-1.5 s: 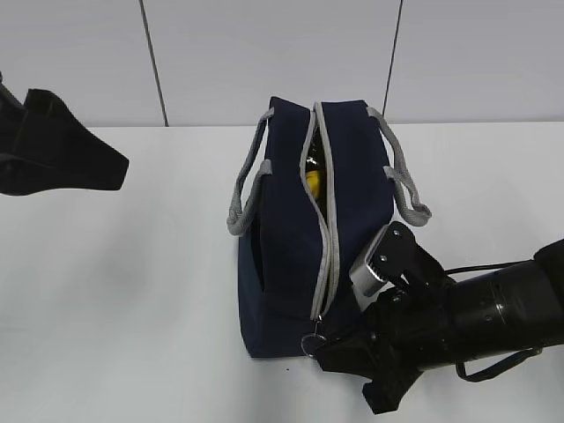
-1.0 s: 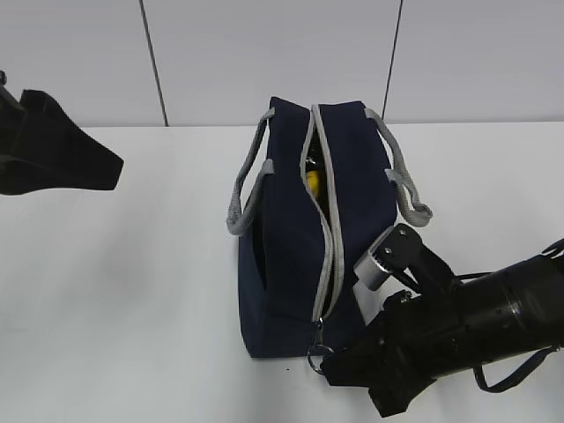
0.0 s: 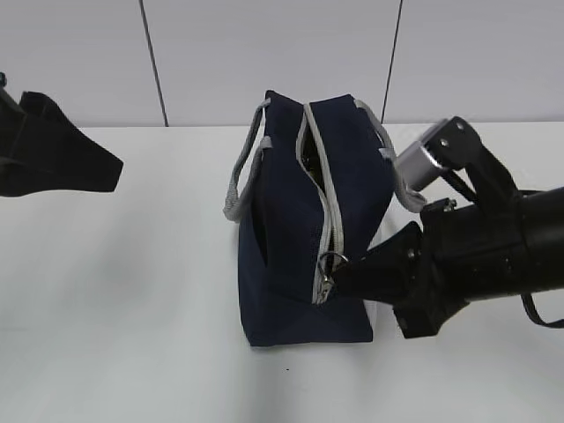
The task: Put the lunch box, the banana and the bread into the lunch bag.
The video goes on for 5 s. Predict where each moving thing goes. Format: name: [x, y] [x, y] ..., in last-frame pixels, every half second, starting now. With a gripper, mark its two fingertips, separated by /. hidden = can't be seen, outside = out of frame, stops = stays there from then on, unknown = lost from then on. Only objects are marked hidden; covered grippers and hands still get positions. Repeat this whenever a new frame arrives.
navy lunch bag with grey zipper: [312, 219] [310, 212] [309, 205] [308, 203] [308, 203] [308, 203] [309, 205] [312, 206] [311, 214] stops
robot's left gripper: [79, 170]/[113, 177] [94, 162]/[126, 171] [151, 183]/[180, 192] [222, 177]/[255, 175] [246, 180]/[279, 179] [266, 187]/[288, 186] [281, 191]/[281, 191] [281, 205]/[281, 206] [277, 222]/[278, 222] [275, 230]/[276, 230] [275, 236]/[276, 236]
robot's right gripper: [338, 287]/[338, 287] [320, 212]/[320, 212] [319, 140]/[319, 140] [325, 121]/[325, 121] [325, 121]/[325, 121] [319, 125]/[319, 125] [322, 123]/[322, 123] [331, 65]/[331, 65] [322, 88]/[322, 88] [315, 64]/[315, 64] [314, 59]/[314, 59]

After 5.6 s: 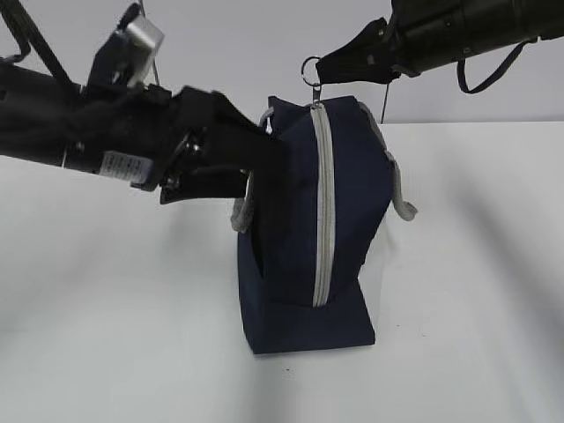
robot's left gripper: [257, 189]/[288, 168] [250, 164]/[278, 130] [257, 187]/[283, 156] [275, 193]/[299, 167] [284, 182]/[286, 181] [287, 201]/[289, 199] [281, 213]/[284, 210] [226, 186]/[248, 151] [215, 105]/[237, 76] [268, 129]/[288, 108] [290, 124]/[291, 124]
robot's right gripper: [320, 75]/[320, 75] [317, 78]/[317, 78] [317, 80]/[317, 80] [316, 81]/[316, 81] [321, 79]/[321, 79] [310, 72]/[310, 72] [302, 95]/[302, 95] [299, 88]/[299, 88] [299, 91]/[299, 91] [299, 94]/[299, 94] [301, 98]/[301, 98]

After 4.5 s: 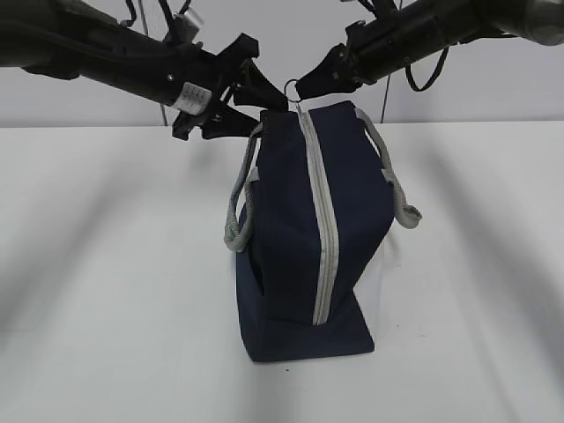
robot's left gripper: [266, 128]/[287, 107] [289, 124]/[290, 124] [298, 105]/[298, 105] [298, 106]/[298, 106] [248, 113]/[274, 93] [150, 92]/[184, 82] [82, 84]/[122, 76] outside/[7, 184] outside outside outside
robot's right gripper: [299, 93]/[299, 93] [301, 97]/[301, 97] [318, 120]/[318, 120] [324, 132]/[325, 132] [304, 82]/[324, 77] [311, 49]/[342, 60] [358, 94]/[397, 103] [457, 201]/[504, 199] outside outside outside

